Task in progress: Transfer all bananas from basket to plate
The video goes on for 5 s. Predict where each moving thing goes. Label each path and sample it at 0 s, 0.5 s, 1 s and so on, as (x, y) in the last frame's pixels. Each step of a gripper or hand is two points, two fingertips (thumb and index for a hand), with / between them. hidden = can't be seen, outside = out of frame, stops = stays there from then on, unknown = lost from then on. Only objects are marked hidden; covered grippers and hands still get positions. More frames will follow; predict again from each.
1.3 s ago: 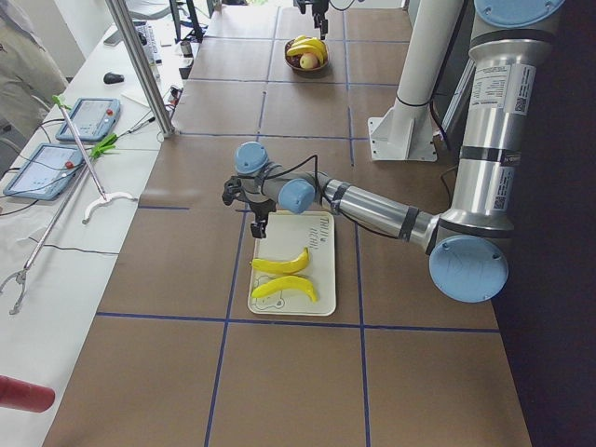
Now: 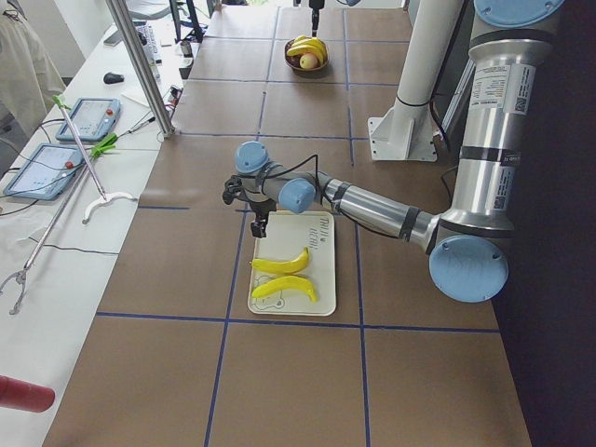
yellow banana: (308, 44) (308, 44) (308, 44) (308, 44) (308, 44) (306, 43) (302, 40) (298, 39) (295, 47) hidden hidden
robot's left gripper: (264, 235)/(274, 212) (264, 234)/(274, 211) (265, 234)/(275, 211) (265, 235)/(275, 211) (266, 234)/(275, 211) (266, 234)/(275, 210) (266, 227)/(276, 204) (278, 199)/(281, 176) (286, 164)/(285, 141) (290, 139)/(286, 117) (289, 126)/(285, 104)
robot's right gripper: (316, 36)/(315, 28) (313, 40)/(314, 35) (315, 45)/(315, 39) (316, 47)/(317, 42) (317, 48)/(317, 44) (316, 44)/(316, 40) (315, 37)/(313, 34) (308, 42)/(306, 40) (304, 64)/(302, 63) (303, 90)/(302, 89) (307, 103)/(306, 103)

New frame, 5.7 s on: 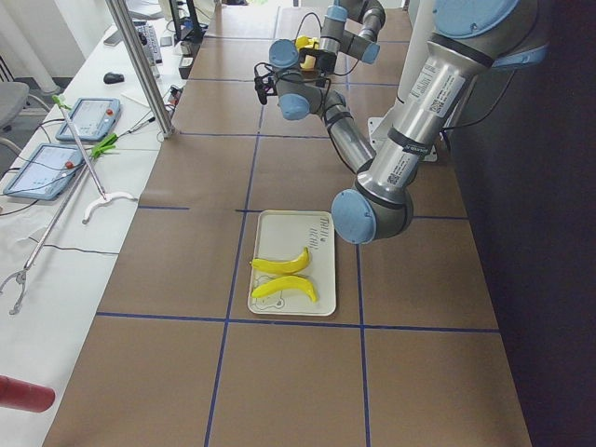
yellow banana: hidden hidden (306, 103) (306, 105) (304, 114) (296, 139) (292, 173) (288, 211) (284, 248) (282, 248) (281, 243)
robot's left gripper: (293, 116)/(287, 94) (300, 114)/(295, 92) (302, 110)/(297, 93) (301, 107)/(299, 98) (299, 110)/(297, 102) (292, 135)/(289, 127) (281, 179)/(279, 171) (274, 224)/(273, 216) (276, 252)/(276, 244) (271, 261)/(275, 241) (271, 252)/(275, 230)
robot's right gripper: (315, 107)/(315, 108) (317, 107)/(317, 108) (318, 106)/(317, 108) (317, 105)/(317, 107) (316, 100)/(316, 102) (313, 89)/(315, 89) (309, 84)/(311, 80) (309, 82)/(310, 75) (311, 80)/(312, 73) (312, 81)/(312, 73) (317, 74)/(314, 65)

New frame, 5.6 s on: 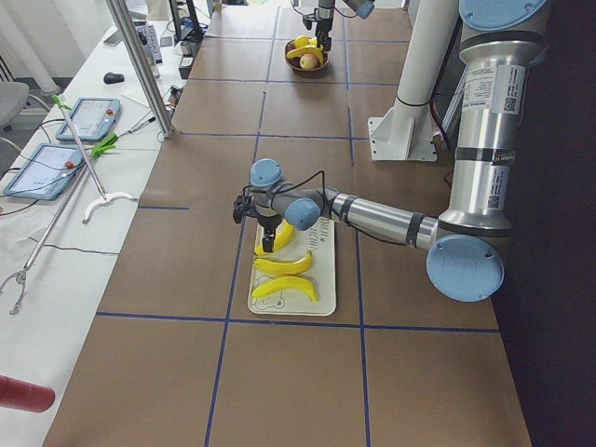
yellow banana: (306, 52) (306, 52) (306, 52) (304, 53) (302, 51) (299, 49) (298, 56) (296, 64) (296, 78) (298, 95) (299, 106)
human hand on the left: outside outside outside outside outside (133, 8)/(128, 11) (93, 9)/(88, 12) (53, 10)/(48, 14) (65, 26)/(60, 31) (81, 35)/(76, 40) (76, 38)/(71, 44)
robot's left gripper: (271, 251)/(275, 228) (271, 250)/(275, 228) (271, 251)/(275, 228) (271, 250)/(275, 228) (271, 250)/(276, 227) (271, 250)/(276, 227) (271, 247)/(275, 224) (270, 233)/(273, 210) (269, 197)/(270, 174) (276, 154)/(275, 132) (279, 136)/(274, 113)
robot's right gripper: (326, 56)/(320, 47) (322, 52)/(317, 44) (316, 52)/(313, 47) (312, 55)/(310, 50) (311, 53)/(309, 48) (308, 41)/(306, 38) (305, 41)/(303, 39) (303, 54)/(301, 53) (305, 76)/(302, 75) (308, 91)/(304, 91) (309, 104)/(307, 105)

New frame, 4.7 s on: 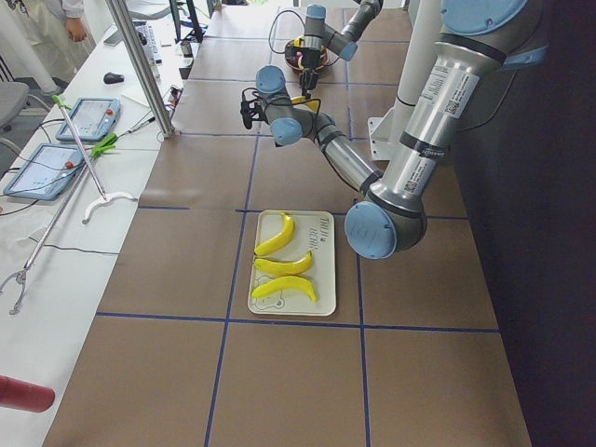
yellow banana: (299, 102) (299, 108) (298, 114) (299, 117) (300, 117) (300, 117) (295, 133) (288, 155) (285, 179) (288, 198) (298, 208)
human hand on the left: (85, 35)/(80, 41) (68, 40)/(64, 46) (52, 44)/(47, 51) (55, 31)/(50, 37) (40, 31)/(36, 37) (14, 42)/(11, 47) outside outside outside (18, 68)/(20, 75) outside
human hand on the right: outside outside outside outside outside (61, 16)/(66, 20) (56, 21)/(61, 25) (49, 29)/(53, 32) (40, 33)/(45, 36) (37, 31)/(42, 35) (46, 28)/(51, 31)
robot's left gripper: (279, 144)/(275, 122) (280, 130)/(273, 107) (287, 124)/(280, 102) (295, 124)/(289, 106) (294, 119)/(291, 111) (293, 120)/(291, 112) (292, 123)/(290, 115) (284, 146)/(282, 139) (277, 185)/(277, 177) (284, 217)/(287, 210) (295, 227)/(299, 220)
robot's right gripper: (308, 99)/(305, 99) (309, 107)/(308, 107) (311, 110)/(310, 111) (311, 112)/(311, 113) (311, 112)/(311, 114) (311, 110)/(310, 112) (307, 99)/(306, 102) (295, 89)/(297, 87) (296, 83)/(296, 78) (299, 79)/(297, 74) (299, 80)/(298, 74)

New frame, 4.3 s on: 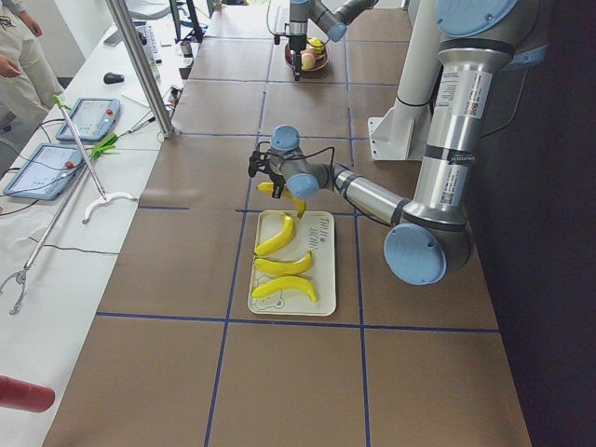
yellow banana: (285, 195) (294, 204) (304, 214) (311, 222) (313, 225) (314, 228) (314, 230) (313, 230) (312, 227) (309, 222) (308, 221)
human hand on the right: (34, 33)/(39, 36) (43, 30)/(47, 33) (51, 27)/(56, 29) (59, 24)/(63, 26) (64, 25)/(68, 27) (68, 26)/(73, 29) (71, 23)/(76, 25) (71, 19)/(75, 22) (69, 20)/(73, 23) (67, 24)/(71, 26) (53, 26)/(57, 29)
robot's left gripper: (280, 206)/(283, 199) (292, 226)/(296, 219) (301, 221)/(304, 214) (302, 217)/(306, 209) (303, 221)/(308, 214) (304, 224)/(309, 216) (301, 226)/(311, 211) (290, 234)/(301, 212) (264, 275)/(279, 252) (256, 308)/(270, 279) (267, 326)/(277, 295)
robot's right gripper: (299, 80)/(297, 74) (299, 80)/(298, 74) (300, 80)/(298, 74) (300, 80)/(298, 74) (300, 80)/(298, 74) (301, 81)/(299, 75) (301, 81)/(299, 75) (300, 75)/(297, 69) (301, 56)/(296, 50) (301, 34)/(294, 27) (309, 18)/(302, 10)

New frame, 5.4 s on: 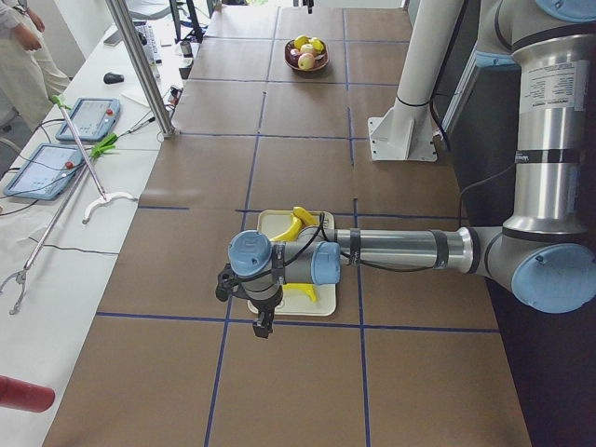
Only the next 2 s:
human hand on the left: (40, 44)/(37, 50) (39, 50)/(37, 57) (39, 57)/(37, 63) (38, 63)/(36, 69) (48, 65)/(50, 73)
human hand on the right: (38, 28)/(43, 32) (49, 32)/(53, 36) (59, 36)/(64, 40) (69, 40)/(75, 44) (77, 41)/(82, 45)
robot's left gripper: (271, 330)/(281, 297) (279, 342)/(288, 309) (280, 339)/(289, 307) (283, 340)/(292, 307) (284, 341)/(294, 308)

